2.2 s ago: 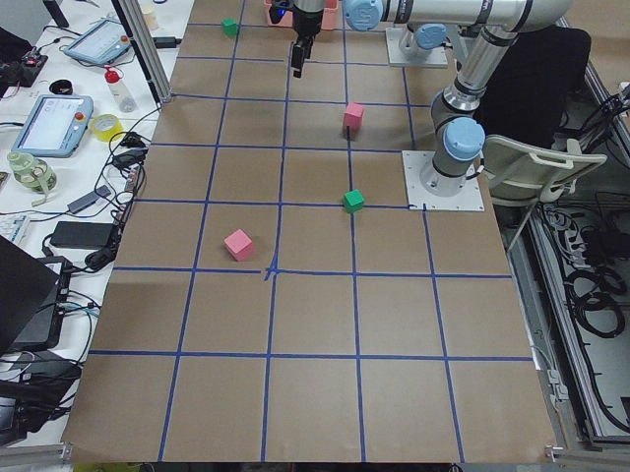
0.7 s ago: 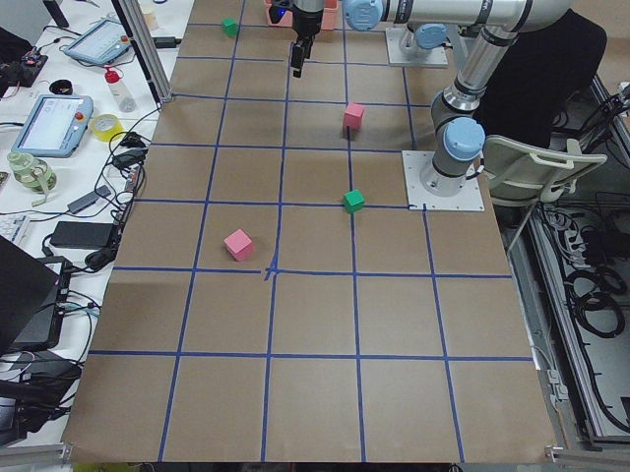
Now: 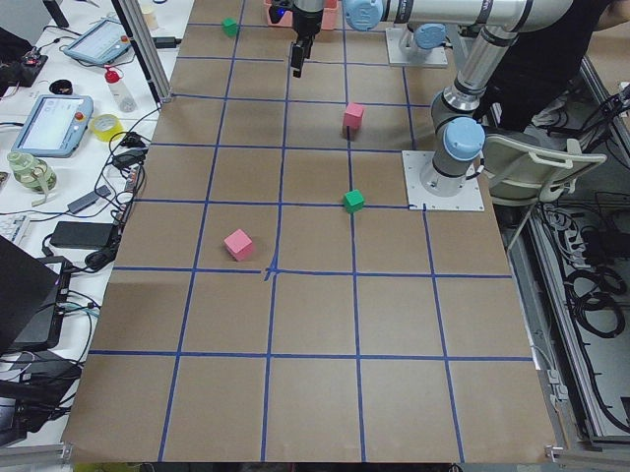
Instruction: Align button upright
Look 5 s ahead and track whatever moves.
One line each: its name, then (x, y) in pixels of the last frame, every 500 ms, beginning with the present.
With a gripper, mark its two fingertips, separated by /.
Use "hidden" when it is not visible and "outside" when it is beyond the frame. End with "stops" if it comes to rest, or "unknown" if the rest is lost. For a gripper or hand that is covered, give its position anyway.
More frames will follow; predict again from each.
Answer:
robot's right gripper: outside outside outside outside outside outside (292, 1)/outside (293, 6)/outside (294, 8)/outside (298, 11)/(297, 2) (299, 13)/(299, 4)

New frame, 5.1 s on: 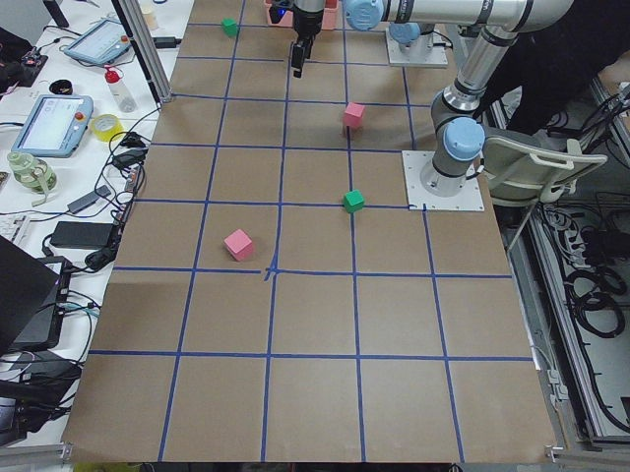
yellow-capped black push button: hidden hidden hidden hidden hidden hidden (281, 81) (284, 95) (288, 97) (292, 100) (294, 102)
robot's right gripper: (299, 13)/(299, 5) (299, 12)/(299, 8) (297, 7)/(297, 2) outside outside (271, 31)/(271, 26) (274, 79)/(275, 74) (279, 97)/(279, 91) (285, 102)/(285, 96) (289, 103)/(289, 97) (288, 99)/(288, 88)

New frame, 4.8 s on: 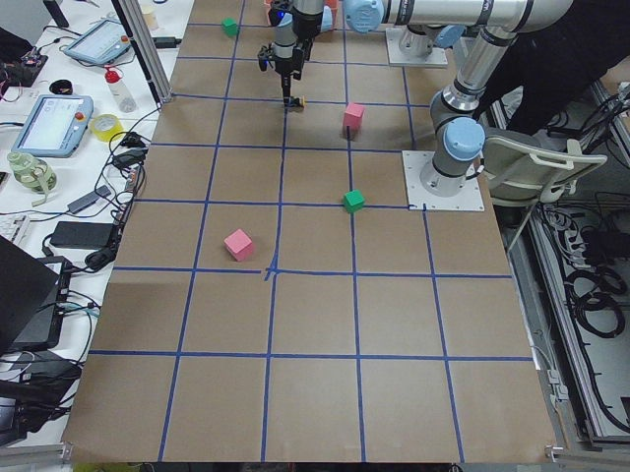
robot's left gripper: (297, 79)/(305, 61) (297, 79)/(305, 61) (297, 80)/(305, 62) (297, 79)/(305, 62) (297, 79)/(305, 61) (297, 79)/(305, 61) (296, 79)/(304, 62) (289, 80)/(297, 62) (282, 74)/(286, 55) (298, 69)/(295, 52) (304, 78)/(302, 60)
robot's right gripper: (289, 102)/(289, 94) (286, 79)/(285, 65) (292, 19)/(291, 6) outside stops

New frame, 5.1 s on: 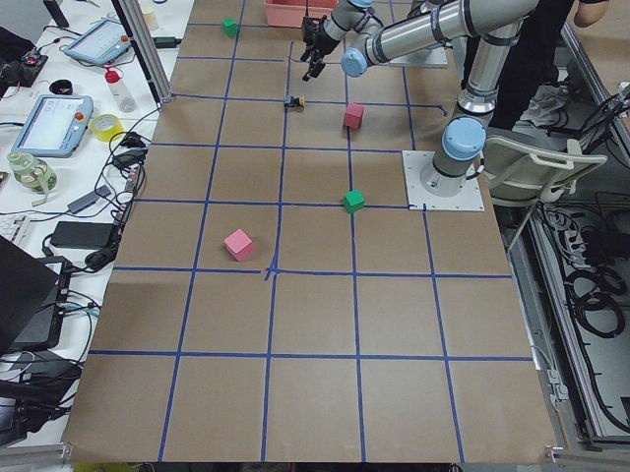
yellow-capped black push button: (294, 102) (294, 102) (294, 102) (294, 102) (294, 102) (290, 99) (282, 93) (278, 88) (281, 87) (287, 88) (293, 89)
robot's left gripper: (307, 83)/(305, 65) (307, 97)/(305, 80) (306, 107)/(304, 92) (307, 108)/(306, 94) (304, 106)/(304, 94) (303, 105)/(302, 97) (295, 98)/(295, 91) (287, 90)/(287, 83) (294, 80)/(292, 72) (300, 80)/(296, 72) (303, 83)/(296, 77)

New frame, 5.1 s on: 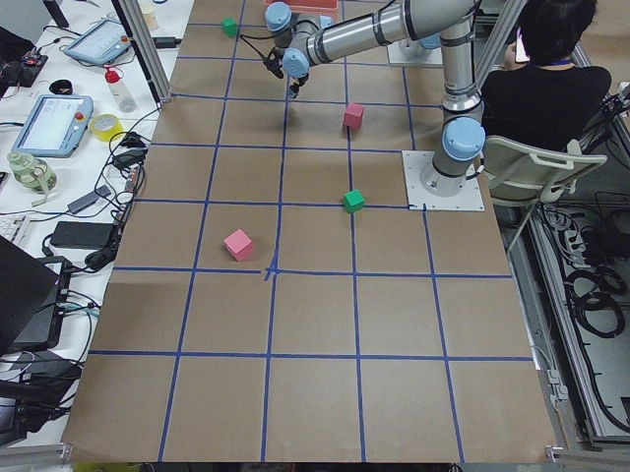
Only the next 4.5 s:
robot's left gripper: (302, 82)/(295, 77) (297, 85)/(288, 81) (291, 83)/(283, 79) (295, 87)/(279, 81) (289, 83)/(270, 71) (293, 78)/(284, 60) (295, 72)/(296, 52) (298, 68)/(301, 49) (296, 65)/(301, 46) (300, 73)/(305, 55)

